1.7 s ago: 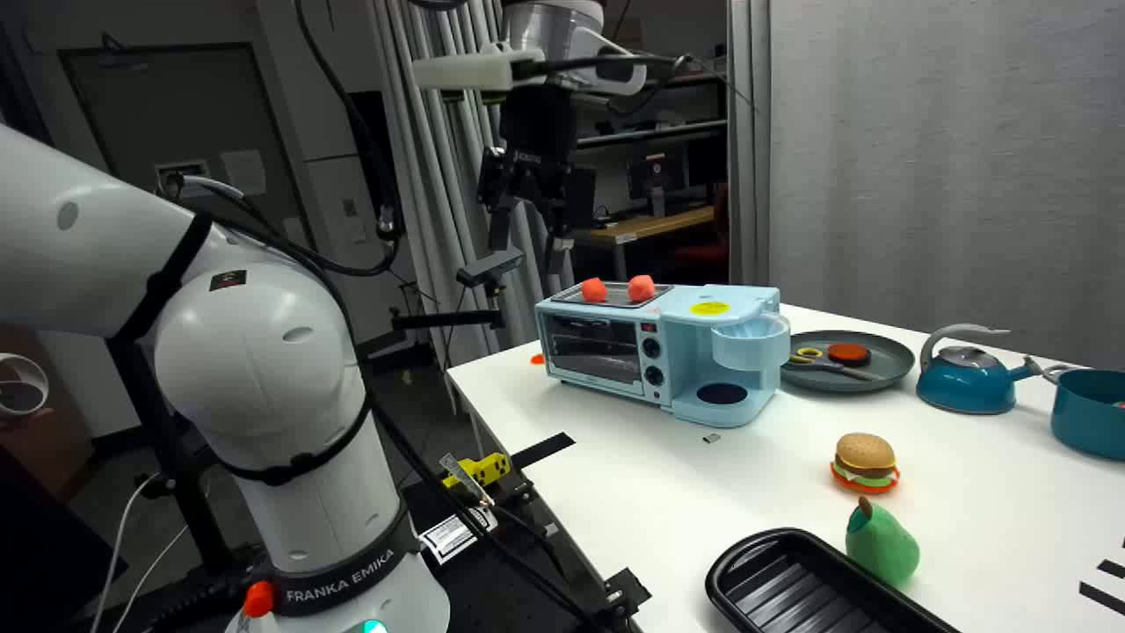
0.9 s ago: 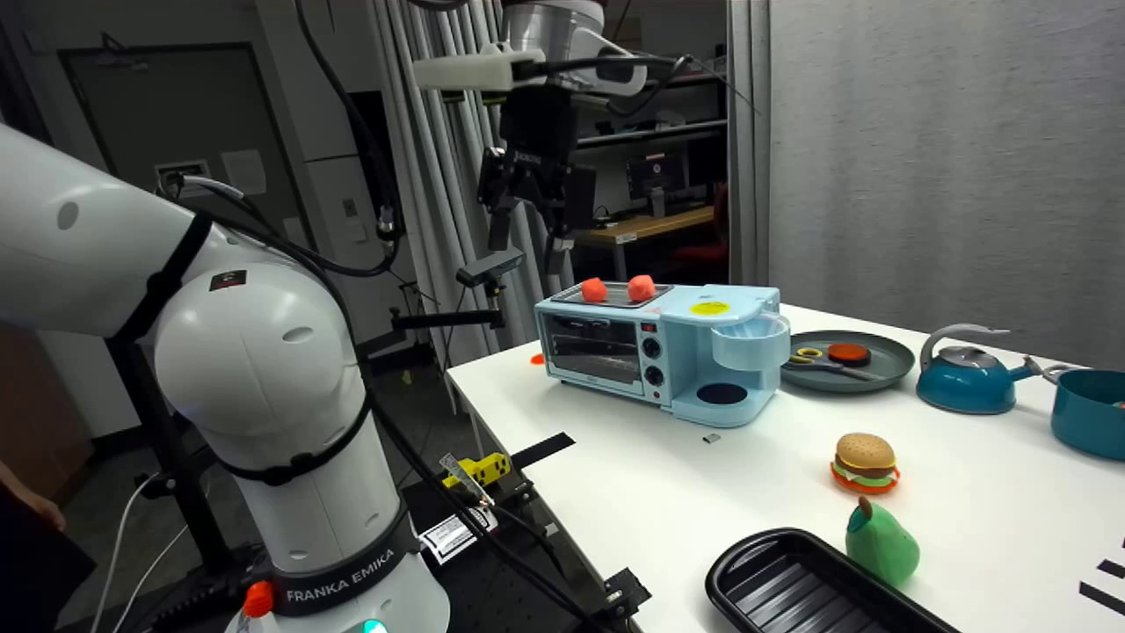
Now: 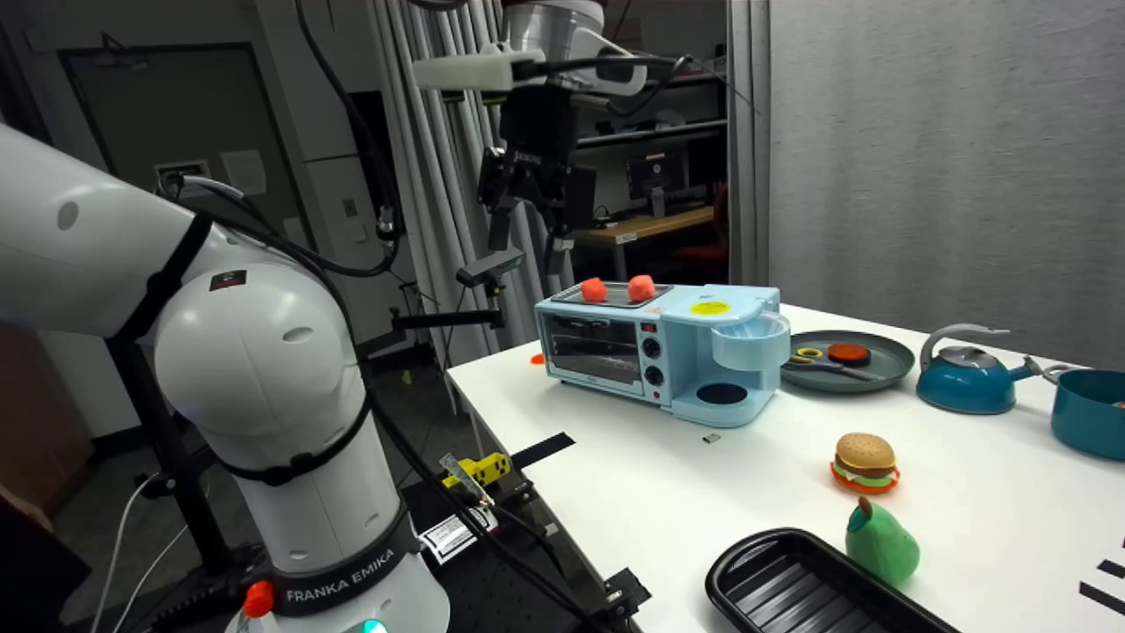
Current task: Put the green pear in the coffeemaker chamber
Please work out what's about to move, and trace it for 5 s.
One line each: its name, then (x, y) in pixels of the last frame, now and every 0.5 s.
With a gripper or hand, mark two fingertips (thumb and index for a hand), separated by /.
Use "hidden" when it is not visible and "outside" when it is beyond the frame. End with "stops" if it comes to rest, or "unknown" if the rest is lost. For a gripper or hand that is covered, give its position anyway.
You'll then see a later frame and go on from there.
human hand on the right: outside (28, 324)/(46, 338) (65, 331)/(92, 351) (97, 357)/(128, 382) (123, 394)/(152, 415) (142, 426)/(167, 440) (148, 450)/(172, 462) (156, 462)/(184, 474) (183, 468)/(210, 480) (203, 475)/(230, 490) (213, 484)/(239, 500)
human hand on the left: (47, 517)/(49, 533) (49, 514)/(49, 531) (46, 509)/(41, 530) (46, 500)/(34, 526) (50, 503)/(29, 531) (48, 523)/(23, 549) (35, 556)/(14, 578) (42, 572)/(21, 592) outside outside outside
gripper: (552, 272)/(502, 251) (565, 273)/(514, 254) (650, 283)/(592, 272) (725, 304)/(660, 294) (799, 319)/(724, 307) (854, 342)/(770, 327) (896, 380)/(804, 361) (916, 423)/(822, 399) (921, 453)/(829, 426) (919, 475)/(830, 442) (942, 519)/(850, 479)

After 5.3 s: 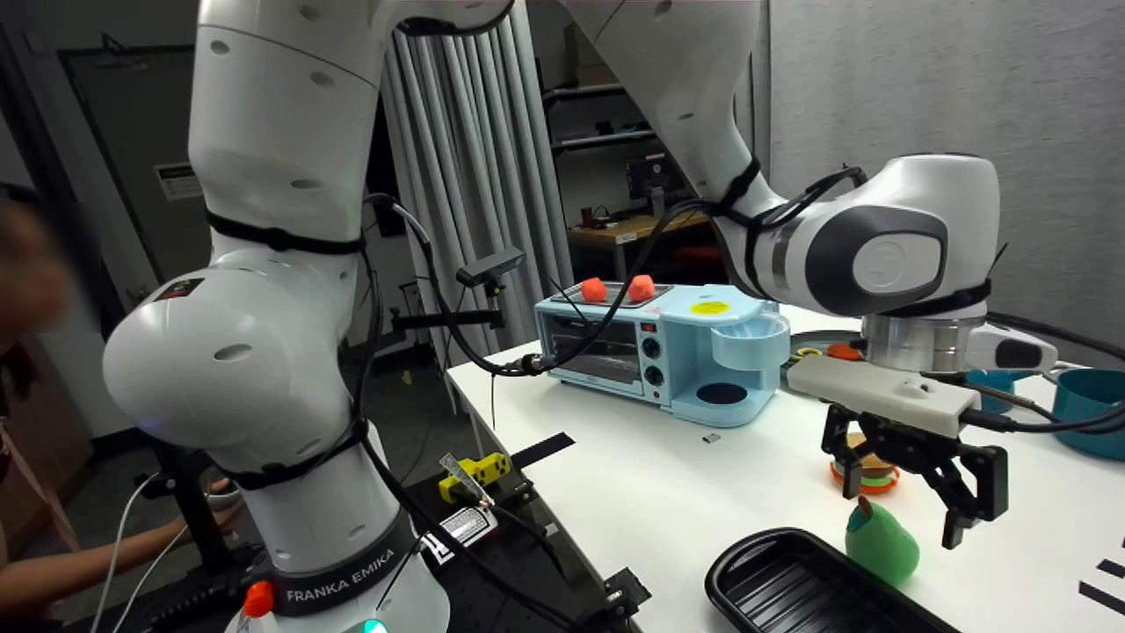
green pear: (881, 543) (889, 551) (899, 555) (885, 510) (826, 414) (769, 313) (757, 273) (770, 278) (784, 299) stops
human hand on the right: (218, 489)/(243, 505) (218, 493)/(244, 508) (190, 476)/(219, 486) (132, 411)/(158, 425) (125, 333)/(149, 350) (165, 286)/(190, 302) (206, 310)/(231, 328) (224, 338)/(249, 355) (237, 353)/(260, 369) stops
human hand on the left: outside outside (49, 571)/(30, 598) (45, 547)/(26, 577) (41, 532)/(25, 559) (36, 527)/(22, 555) (37, 515)/(24, 543) (23, 511)/(10, 537) (37, 508)/(23, 533) stops
gripper: (947, 541)/(854, 497) (948, 580)/(857, 531) (929, 593)/(876, 563) (905, 543)/(883, 532) (829, 435)/(811, 429) (778, 325)/(762, 325) (769, 285)/(753, 286) (781, 290)/(766, 291) (796, 314)/(781, 315) stops

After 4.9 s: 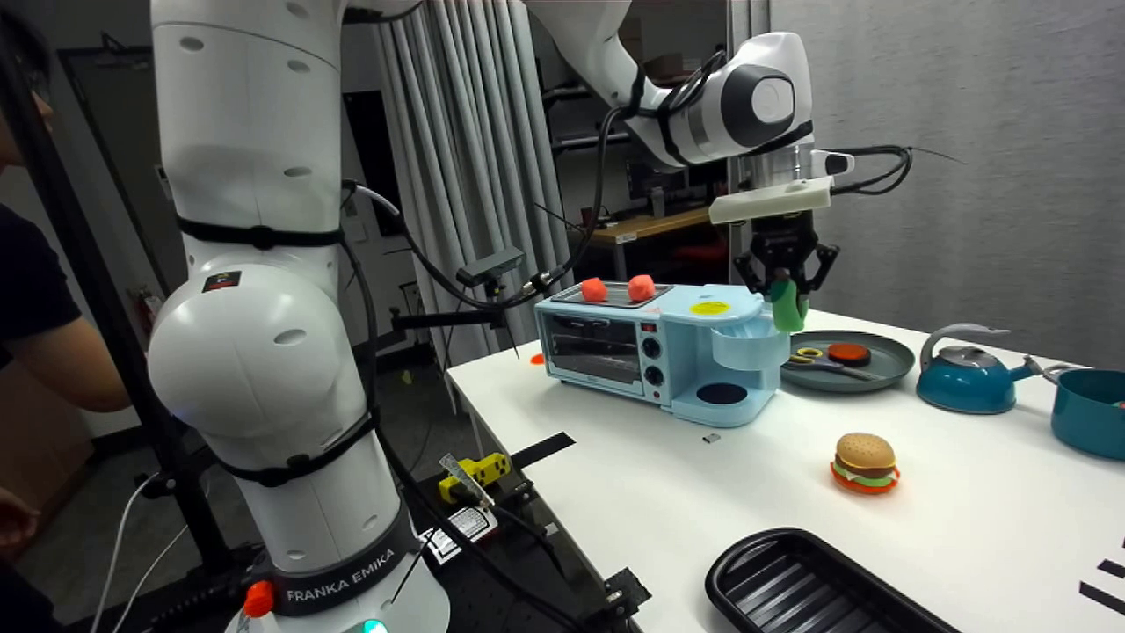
green pear: (789, 304) (779, 304) (774, 304) (768, 305) (763, 311) (760, 315) (759, 315) (750, 317) stops
human hand on the right: (237, 353)/(260, 369) (237, 347)/(260, 363) (235, 340)/(258, 356) (234, 335)/(257, 351) (233, 323)/(256, 339) (230, 302)/(253, 317) (218, 261)/(243, 277) (177, 223)/(206, 239) (135, 205)/(166, 221) (64, 192)/(99, 208) (15, 238)/(43, 257)
human hand on the left: (39, 512)/(25, 538) (32, 517)/(20, 544) (34, 517)/(23, 541) (36, 517)/(25, 541) (40, 515)/(29, 538) (48, 511)/(37, 536) (63, 505)/(50, 532) (65, 507)/(51, 532) (43, 519)/(33, 541) (39, 518)/(27, 541) (54, 512)/(37, 538)
gripper: (798, 317)/(783, 318) (789, 317)/(774, 316) (782, 317)/(767, 316) (775, 319)/(761, 317) (789, 317)/(747, 312) (799, 312)/(738, 305) (801, 311)/(739, 305) (791, 308)/(730, 303) (685, 276)/(636, 276) (682, 251)/(630, 263) (664, 221)/(610, 242)

